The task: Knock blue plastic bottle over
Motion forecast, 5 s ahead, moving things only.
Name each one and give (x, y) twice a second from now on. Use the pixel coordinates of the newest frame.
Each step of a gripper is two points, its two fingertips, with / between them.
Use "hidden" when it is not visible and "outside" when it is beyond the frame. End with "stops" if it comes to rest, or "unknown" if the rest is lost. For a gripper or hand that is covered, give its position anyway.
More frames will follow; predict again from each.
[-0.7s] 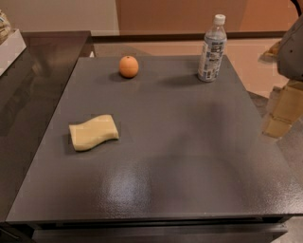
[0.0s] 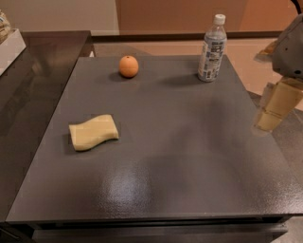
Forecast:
robot gripper: (259, 132)/(256, 58) (242, 117)/(248, 58) (228, 102)/(241, 54) (220, 89)/(238, 48) (214, 80)/(233, 44) (209, 73)/(227, 41) (205, 67)/(222, 40) (202, 61)/(214, 44) (204, 58)/(209, 48) (205, 58)/(209, 48) (208, 61)/(211, 50)

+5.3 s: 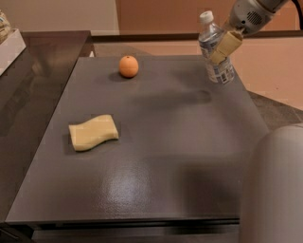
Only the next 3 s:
clear plastic bottle with blue label: (215, 51) (214, 58) (211, 70) (207, 83) (203, 96) (200, 95) (199, 95)
robot gripper: (211, 63)/(213, 51) (210, 69)/(211, 57) (208, 81)/(207, 68) (205, 95)/(203, 81) (201, 109)/(199, 94) (200, 109)/(197, 90) (203, 115)/(197, 85)

